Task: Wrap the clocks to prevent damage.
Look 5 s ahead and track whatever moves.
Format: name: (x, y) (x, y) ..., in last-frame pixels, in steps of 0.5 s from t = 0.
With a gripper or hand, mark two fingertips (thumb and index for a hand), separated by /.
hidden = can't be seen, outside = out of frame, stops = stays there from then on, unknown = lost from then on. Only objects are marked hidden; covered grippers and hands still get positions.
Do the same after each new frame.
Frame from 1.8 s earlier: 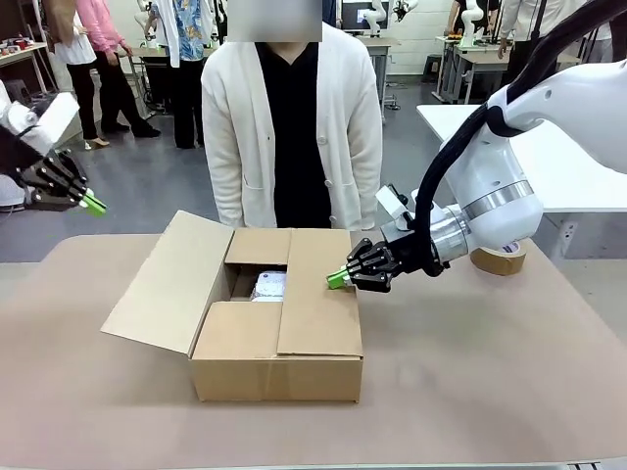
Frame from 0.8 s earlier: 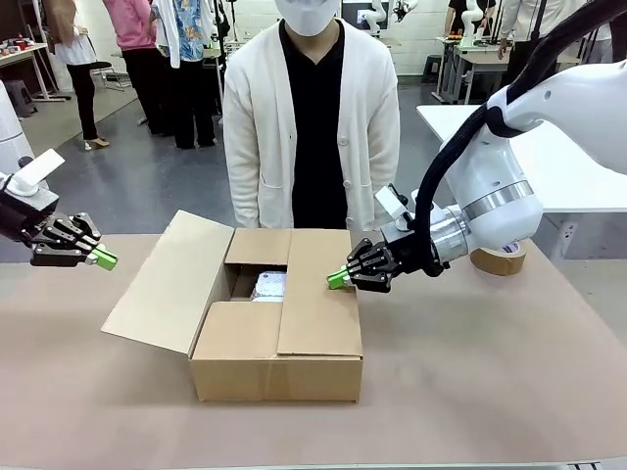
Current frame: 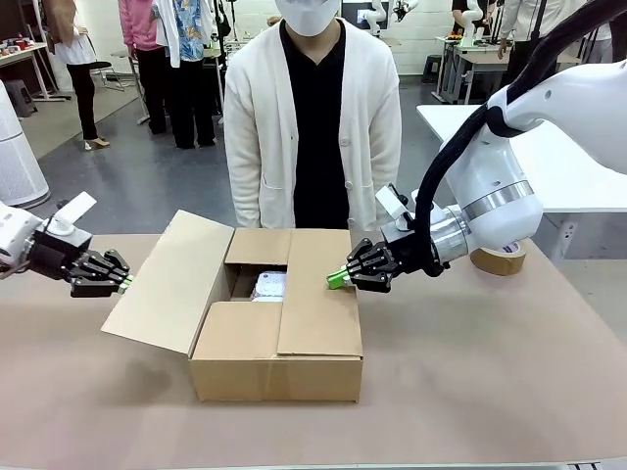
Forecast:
brown cardboard box: (257, 309) (257, 307) (265, 306) (279, 316) stops
brown packing tape roll: (498, 255) (498, 255) (498, 255) (498, 255) (498, 255) (494, 254) (463, 239) (348, 186) (315, 177) stops
hand on the left: outside outside outside outside outside outside outside (280, 193)/(280, 208) (291, 167)/(293, 180) (306, 173)/(306, 180) (305, 173)/(306, 180)
hand on the right: outside outside outside outside (373, 227)/(380, 236) (430, 234)/(444, 237) (449, 223)/(466, 225) (344, 161)/(349, 176) (315, 151)/(319, 165) (319, 154)/(324, 169) (315, 149)/(322, 167)
robot's left gripper: (145, 293)/(145, 293) (169, 274)/(169, 274) (199, 274)/(199, 274) (231, 287)/(231, 287) (237, 286)/(237, 286) stops

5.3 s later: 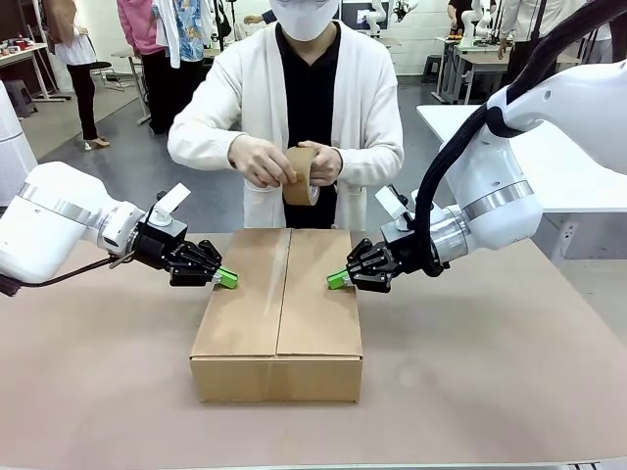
brown packing tape roll: (302, 176) (293, 205) (291, 222) (289, 239) (287, 242) (283, 245) (282, 244) (282, 241) (281, 240) (281, 235) (283, 217)
hand on the left: (293, 171)/(296, 180) (279, 192)/(280, 203) (278, 249)/(282, 263) (278, 304)/(283, 318) (266, 338)/(270, 353) (266, 350)/(270, 365) (265, 360)/(269, 375) (269, 368)/(271, 385) (281, 365)/(274, 392) (311, 348)/(286, 379) (312, 345)/(287, 379)
hand on the right: (299, 144)/(310, 163) (289, 180)/(304, 196) (289, 204)/(304, 217) (286, 214)/(303, 228) (285, 215)/(301, 231) (282, 219)/(298, 235) (279, 219)/(296, 234) (279, 223)/(296, 236) (278, 221)/(295, 235) (277, 210)/(294, 226) (278, 197)/(296, 211)

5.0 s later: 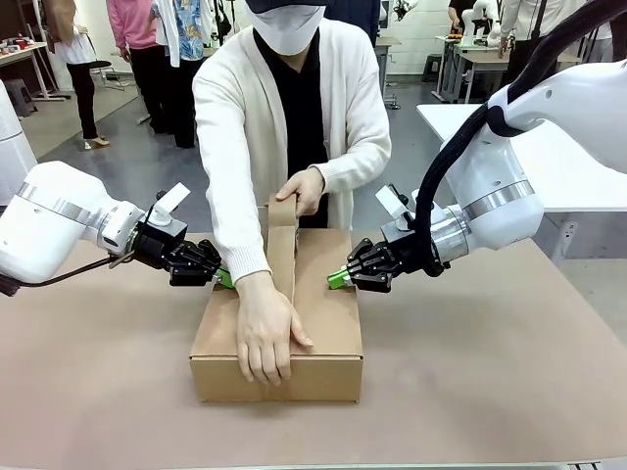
brown packing tape roll: (283, 217) (287, 201) (288, 200) (289, 203) (289, 216) (289, 224) (289, 227) (292, 230) (297, 222) (387, 215) (460, 233)
hand on the left: (312, 345)/(287, 379) (312, 344)/(287, 378) (312, 344)/(287, 378) (312, 344)/(287, 378) (312, 345)/(287, 379) (312, 345)/(289, 381) (311, 328)/(293, 367) (311, 252)/(301, 278) (302, 236)/(302, 245) (290, 234)/(295, 239) (275, 233)/(276, 242)
hand on the right: (278, 197)/(296, 211) (286, 185)/(300, 198) (287, 185)/(300, 197) (289, 190)/(301, 200) (290, 207)/(301, 215) (290, 217)/(301, 224) (291, 219)/(302, 225) (293, 219)/(303, 226) (297, 210)/(308, 219) (379, 199)/(390, 209) (429, 199)/(433, 212)

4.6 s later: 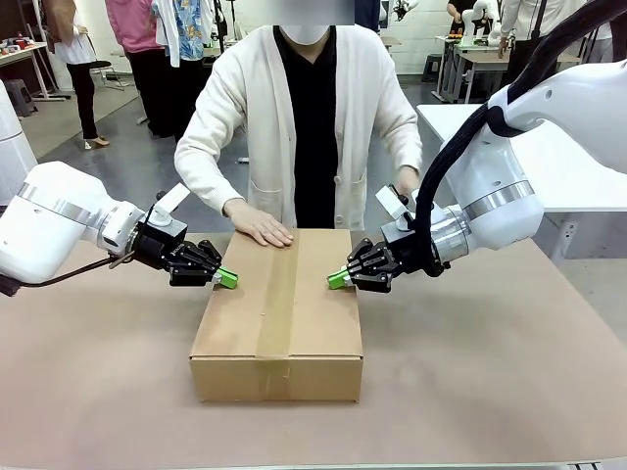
brown cardboard box: (279, 316) (279, 316) (279, 316) (279, 316) (279, 316) (279, 316) (279, 316) (279, 304) (275, 261) (326, 225) (377, 189)
brown packing tape roll: (409, 213) (473, 237) (510, 252) stops
hand on the left: (288, 233)/(293, 239) (272, 232)/(271, 243) (263, 232)/(259, 245) outside outside (239, 230)/(230, 248) (224, 242)/(215, 276) (229, 233)/(223, 263) (238, 202)/(231, 225) (276, 179)/(277, 202) (315, 157)/(323, 180)
hand on the right: (400, 197)/(409, 207) (436, 200)/(439, 213) (423, 212)/(424, 226) (354, 232)/(359, 244) outside (348, 228)/(355, 250) (369, 245)/(369, 295) (347, 233)/(354, 275) (334, 202)/(345, 238) (357, 174)/(368, 200) (380, 147)/(391, 163)
robot's left gripper: (237, 283)/(237, 283) (237, 283)/(237, 283) (236, 281)/(237, 281) (202, 233)/(202, 233) (124, 221)/(124, 221) (87, 218)/(87, 218) (93, 219)/(93, 219) (93, 219)/(93, 219) (80, 214)/(85, 205) (67, 214)/(71, 203) (58, 218)/(62, 206)
robot's right gripper: (330, 284)/(330, 284) (330, 284)/(330, 284) (330, 283)/(330, 283) (365, 234)/(365, 234) (443, 217)/(443, 218) (457, 231)/(457, 231) (460, 229)/(460, 229) (459, 229)/(459, 229) (480, 205)/(468, 221) (510, 203)/(494, 222) (514, 210)/(499, 230)

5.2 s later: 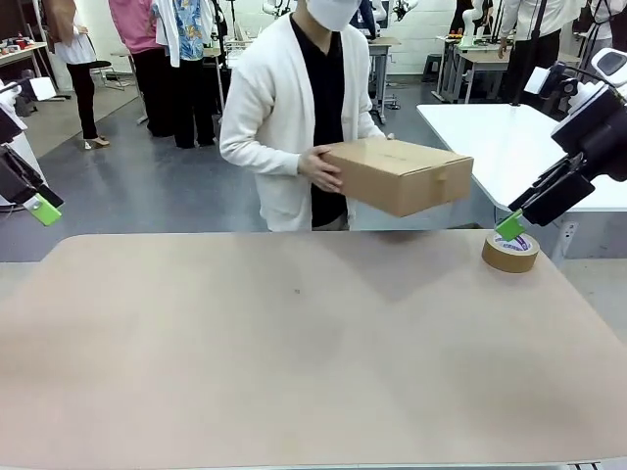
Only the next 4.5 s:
brown cardboard box: (397, 174) (433, 152) (479, 143) (519, 144) (544, 147) (547, 148) (550, 150) stops
hand on the left: (330, 148)/(341, 170) (385, 138)/(404, 155) (450, 137)/(471, 150) (495, 137)/(516, 151) (530, 137)/(547, 153) (531, 143)/(546, 157) (531, 148)/(545, 160) stops
hand on the right: (389, 136)/(400, 148) (397, 121)/(414, 132) (424, 117)/(443, 126) (459, 117)/(480, 125) (493, 116)/(507, 125) (490, 122)/(506, 130) (487, 128)/(504, 134) stops
robot's left gripper: (56, 221)/(60, 209) (55, 223)/(58, 209) (31, 202)/(47, 190) outside outside outside stops
robot's right gripper: (515, 213)/(501, 234) (517, 215)/(502, 235) (550, 175)/(573, 188) (607, 149)/outside (619, 142)/outside (608, 148)/outside stops

